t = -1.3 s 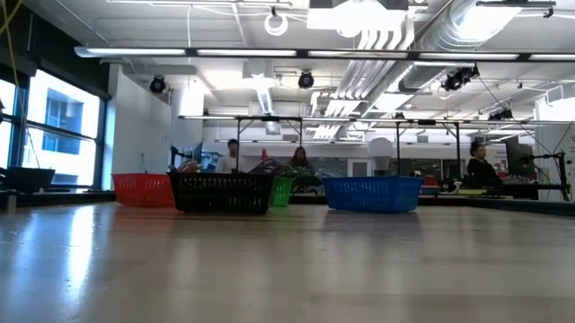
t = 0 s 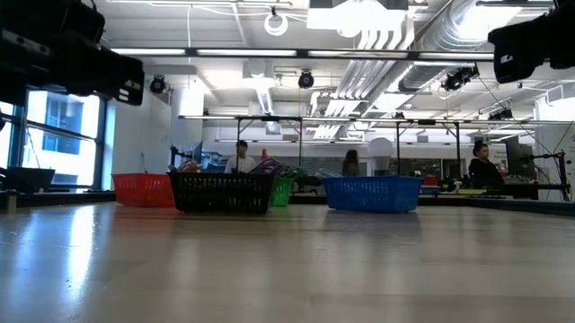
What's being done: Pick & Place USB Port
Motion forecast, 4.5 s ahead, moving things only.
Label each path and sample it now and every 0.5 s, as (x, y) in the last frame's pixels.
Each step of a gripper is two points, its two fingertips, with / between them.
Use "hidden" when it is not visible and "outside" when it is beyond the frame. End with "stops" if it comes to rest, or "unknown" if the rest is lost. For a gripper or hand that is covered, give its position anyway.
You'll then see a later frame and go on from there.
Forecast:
robot's left gripper: (136, 62)/(136, 62) (116, 91)/(116, 91) (91, 81)/(91, 81) (65, 67)/(65, 67) (74, 73)/(74, 73) stops
robot's right gripper: (491, 33)/(491, 33) (486, 65)/(486, 65) (464, 78)/(464, 78) (458, 82)/(458, 82) stops

